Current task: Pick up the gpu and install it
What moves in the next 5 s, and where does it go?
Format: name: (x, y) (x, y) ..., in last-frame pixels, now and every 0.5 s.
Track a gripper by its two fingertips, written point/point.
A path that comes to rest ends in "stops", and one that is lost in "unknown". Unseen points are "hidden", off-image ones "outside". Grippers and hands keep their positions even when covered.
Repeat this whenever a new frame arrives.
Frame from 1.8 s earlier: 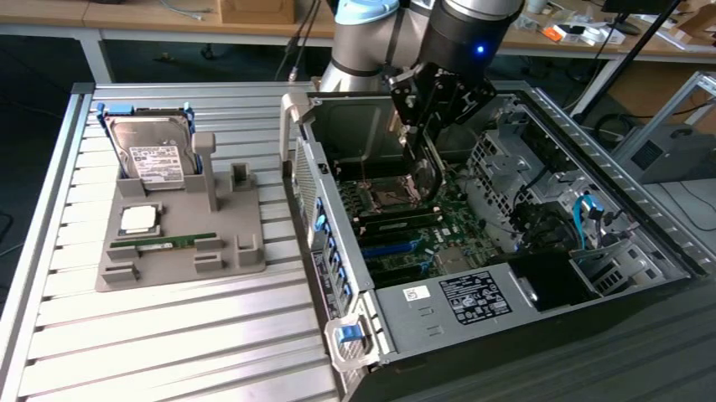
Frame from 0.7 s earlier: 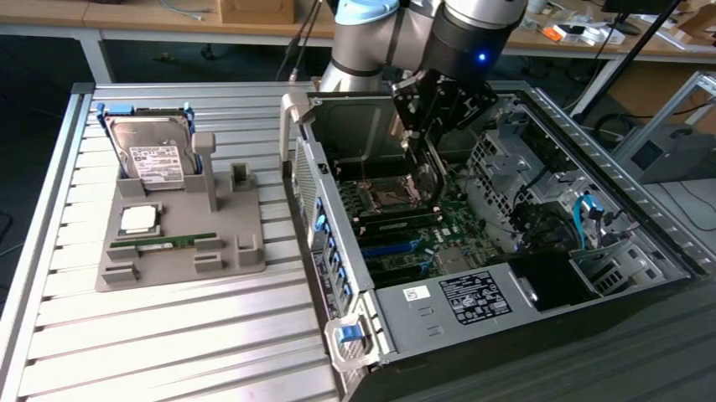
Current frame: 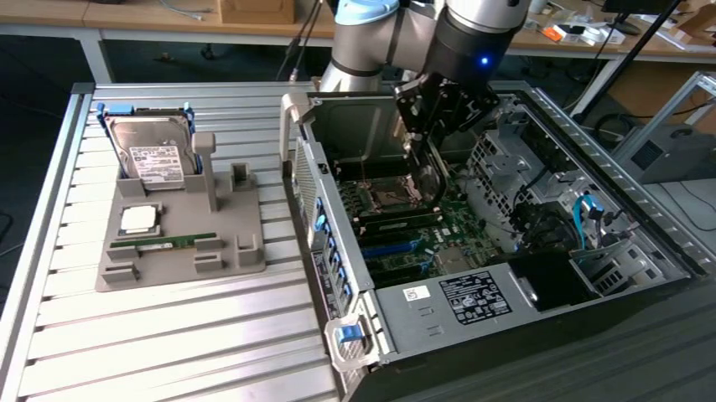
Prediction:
gripper: (429, 150)/(417, 150) (431, 151)/(419, 152) (432, 153)/(420, 153) (433, 154)/(421, 155) (433, 155)/(421, 156) (433, 157)/(422, 157) (434, 158)/(422, 158) (434, 159)/(422, 160) stops

